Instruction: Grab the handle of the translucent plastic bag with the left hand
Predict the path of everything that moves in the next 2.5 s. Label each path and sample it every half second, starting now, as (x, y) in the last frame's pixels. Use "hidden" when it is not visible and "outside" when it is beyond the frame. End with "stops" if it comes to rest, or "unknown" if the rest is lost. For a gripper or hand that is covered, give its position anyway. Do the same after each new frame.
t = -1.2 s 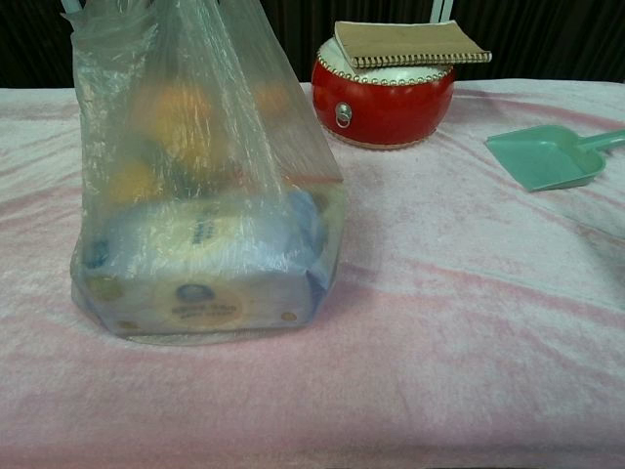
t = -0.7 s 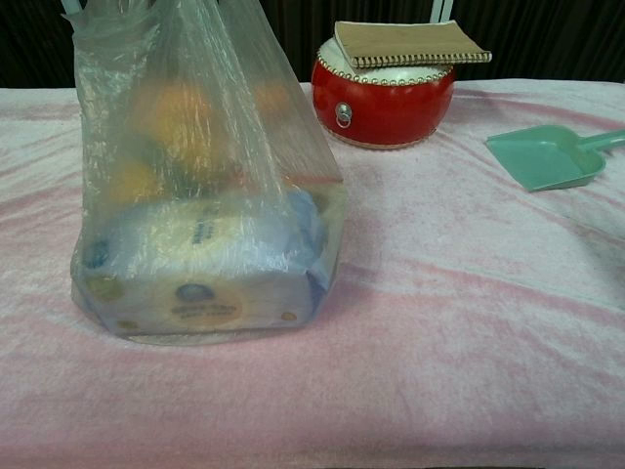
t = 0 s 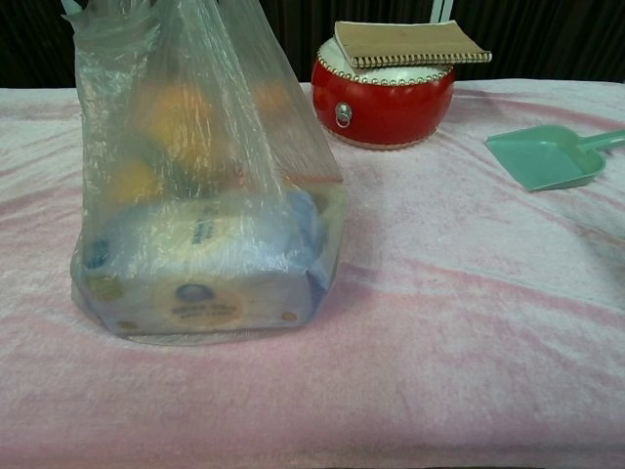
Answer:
translucent plastic bag with groceries: (202, 179) (203, 178) (206, 175) (218, 167) (235, 154) (245, 136)

